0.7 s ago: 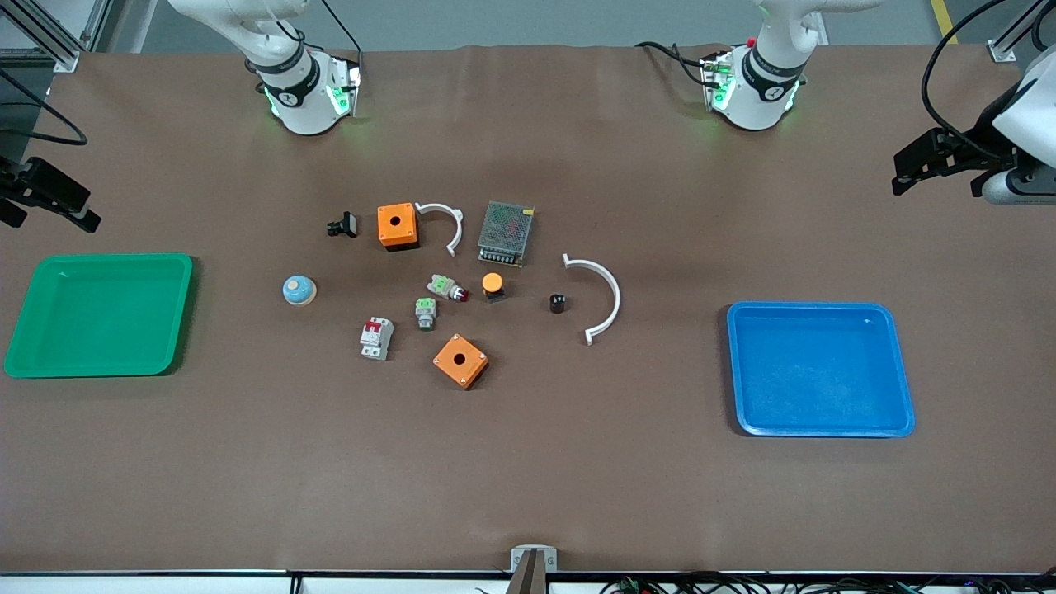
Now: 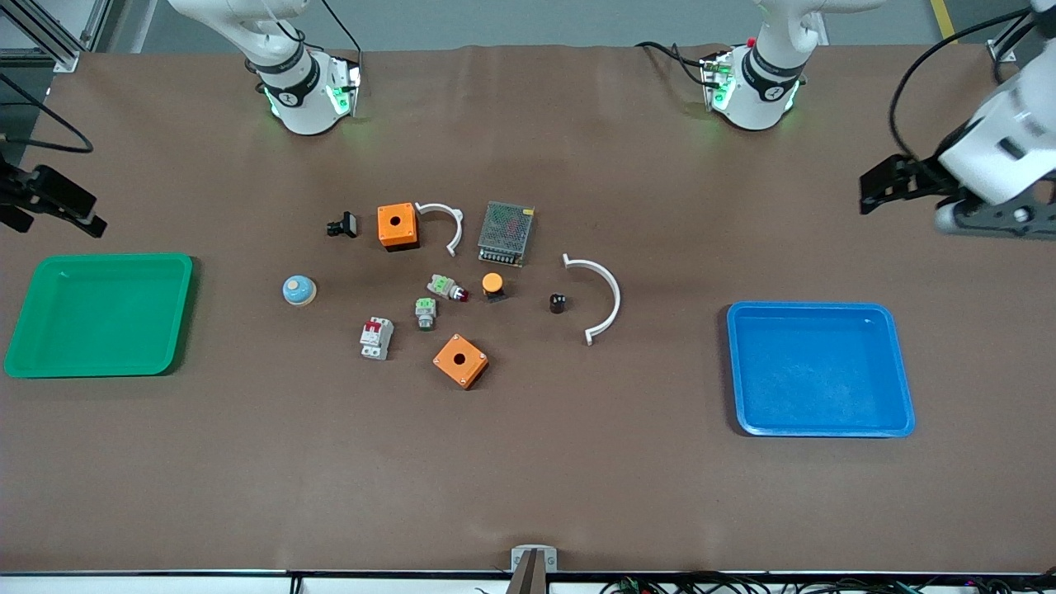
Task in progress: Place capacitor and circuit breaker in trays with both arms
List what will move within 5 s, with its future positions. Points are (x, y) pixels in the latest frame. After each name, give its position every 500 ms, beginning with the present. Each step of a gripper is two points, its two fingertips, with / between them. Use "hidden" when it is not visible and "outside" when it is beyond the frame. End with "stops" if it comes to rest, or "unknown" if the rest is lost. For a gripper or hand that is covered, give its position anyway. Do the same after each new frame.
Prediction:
white and red circuit breaker: (376, 338) (376, 338) (376, 338) (376, 338) (376, 338) (376, 338) (370, 337) (322, 330) (180, 312) (87, 314) (71, 321)
small black capacitor: (558, 304) (558, 304) (558, 304) hidden hidden hidden hidden hidden (720, 345) (821, 350) (860, 353)
robot's left gripper: (867, 208)/(937, 212) (727, 250)/(789, 246) (608, 285)/(658, 270) (560, 309)/(593, 294) (542, 313)/(570, 298) (545, 311)/(566, 300) (549, 314)/(562, 307) (614, 341)/(630, 334) (725, 348)/(742, 342) (829, 357)/(847, 355) (860, 362)/(877, 362)
robot's right gripper: (33, 226)/(100, 231) (146, 287)/(208, 285) (285, 311)/(340, 304) (336, 328)/(383, 325) (344, 325)/(388, 326) (354, 334)/(393, 335) (365, 336)/(383, 337) (309, 325)/(329, 328) (159, 302)/(180, 306) (59, 310)/(81, 311) (63, 316)/(82, 315)

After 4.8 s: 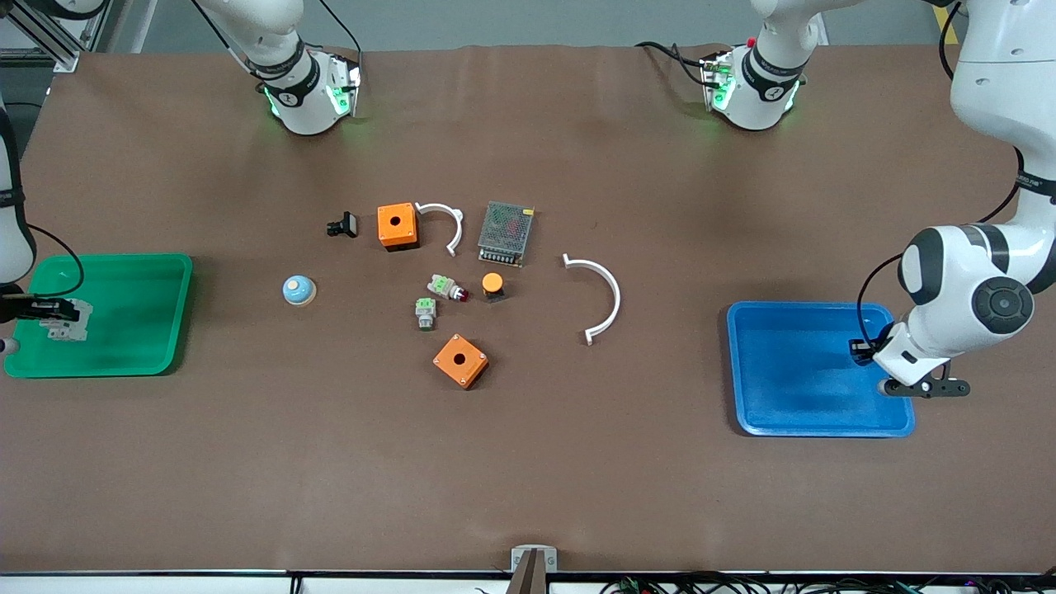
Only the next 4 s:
white and red circuit breaker: (68, 320) (76, 321) (84, 322) stops
robot's left gripper: (859, 358)/(877, 358) (852, 364)/(869, 365) (849, 373)/(892, 375) (889, 346)/(950, 346) (950, 264)/(1024, 260) (940, 214)/(1014, 206) (906, 189)/(980, 181) stops
robot's right gripper: (54, 316)/(74, 315) (76, 319)/(94, 318) (69, 320)/(97, 319) (12, 299)/(64, 296) (63, 253)/(117, 254) (106, 245)/(165, 249) (51, 245)/(117, 250) (35, 245)/(102, 251) (34, 246)/(102, 251)

